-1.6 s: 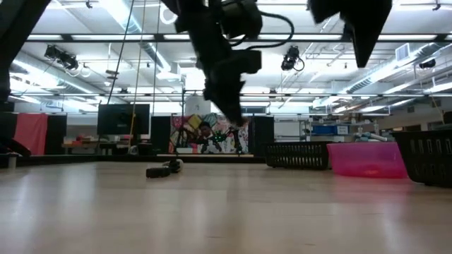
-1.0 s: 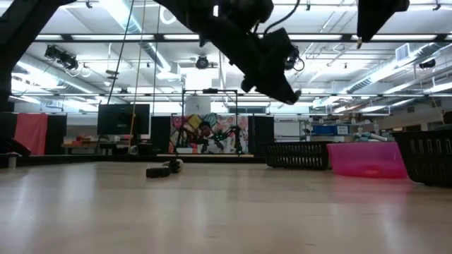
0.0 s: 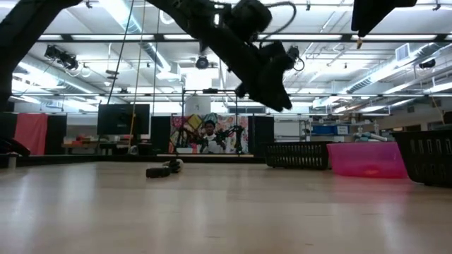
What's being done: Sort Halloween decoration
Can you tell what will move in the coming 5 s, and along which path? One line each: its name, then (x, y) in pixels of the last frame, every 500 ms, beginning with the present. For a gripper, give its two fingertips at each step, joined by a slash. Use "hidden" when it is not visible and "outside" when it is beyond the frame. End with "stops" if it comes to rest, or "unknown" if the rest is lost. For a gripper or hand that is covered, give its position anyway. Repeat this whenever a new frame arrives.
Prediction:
small grey skull decoration: (177, 165) (177, 165) (177, 165) (177, 165) (177, 165) (177, 165) (177, 165) (177, 165) (183, 160) (199, 146) (256, 128)
robot's left gripper: (283, 111)/(290, 110) (237, 96)/(240, 93) (186, 90)/(189, 82) (142, 90)/(143, 84) (121, 95)/(122, 88) (111, 106)/(113, 99) (115, 104)/(118, 97) (117, 104)/(119, 97) (116, 104)/(119, 98) (117, 104)/(119, 97) (124, 98)/(128, 91)
robot's right gripper: (355, 31)/(362, 36) (332, 21)/(336, 28) (256, 21)/(260, 30) (219, 73)/(223, 80) (183, 107)/(191, 114) (173, 123)/(183, 129) (164, 151)/(173, 150) (169, 166)/(177, 164) (176, 171)/(179, 170) (191, 153)/(194, 153) (256, 130)/(256, 130)

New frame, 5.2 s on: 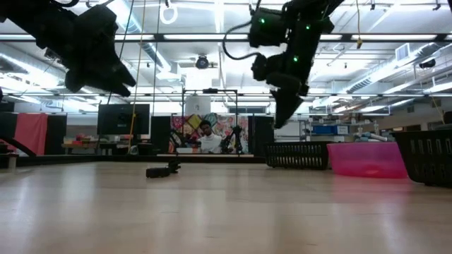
black toy spider: (172, 167) (172, 167) (172, 167) (172, 167) (171, 167) (170, 167) (174, 162) (196, 139) (248, 129) (309, 123) (370, 116)
robot's right gripper: (275, 127)/(277, 126) (288, 139)/(293, 138) (239, 114)/(244, 119) (174, 121)/(182, 125) (164, 163)/(174, 162) (171, 170)/(176, 170) (175, 171)/(176, 171) (200, 143)/(200, 144) (229, 104)/(229, 106) (264, 97)/(264, 99) (358, 109)/(356, 112)

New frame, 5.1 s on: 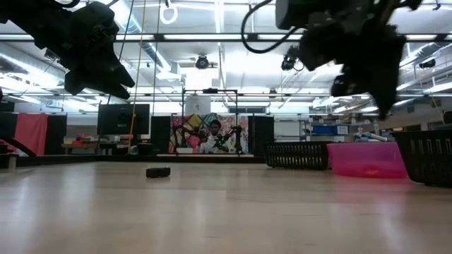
flat black decoration: (158, 172) (158, 172) (158, 172) (158, 172) (158, 172) (149, 172) (105, 172) (60, 173) (33, 173) stops
robot's left gripper: (128, 94)/(133, 86) (128, 94)/(133, 86) (101, 115)/(96, 103) (93, 146)/(93, 133) (83, 130)/(80, 111) (79, 134)/(76, 116) (77, 119)/(74, 99) (74, 123)/(70, 105) (54, 132)/(51, 118) (48, 142)/(24, 143) (30, 172)/outside
robot's right gripper: (386, 103)/(384, 106) (438, 92)/(430, 99) (409, 83)/(399, 97) (240, 55)/(239, 64) (172, 100)/(175, 105) (155, 145)/(161, 145) (154, 165)/(159, 163) (148, 187)/(153, 184) (152, 155)/(155, 155) (173, 83)/(175, 85) (176, 62)/(178, 65)

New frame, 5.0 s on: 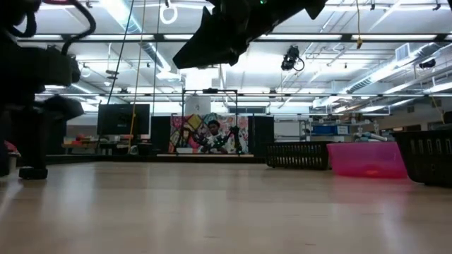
flat black decoration: (33, 173) (42, 173) (126, 138) (231, 102) (357, 77) (432, 104) hidden hidden hidden hidden hidden
robot's left gripper: (30, 172)/outside (25, 183)/(18, 184) (86, 139)/(85, 139) (226, 107)/(226, 107) (353, 84)/(353, 84) (432, 109)/(434, 108) (431, 104)/(451, 87) (356, 93)/(360, 88) (264, 78)/(264, 77) (179, 59)/(179, 59) (143, 50)/(143, 50)
robot's right gripper: (176, 62)/(178, 65) (175, 56)/(177, 59) (211, 24)/(212, 27) outside outside outside outside outside outside (338, 20)/(338, 28) (355, 20)/(354, 28)

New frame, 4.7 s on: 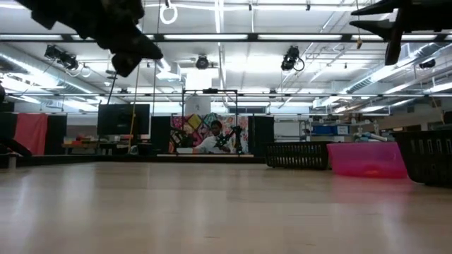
robot's left gripper: (159, 54)/(159, 54) (132, 50)/(132, 50) (118, 62)/(118, 62) (117, 76)/(117, 76) (118, 81)/(118, 81) stops
robot's right gripper: (348, 16)/(347, 24) (352, 31)/(351, 38) (347, 50)/(347, 58) (347, 54)/(346, 60) stops

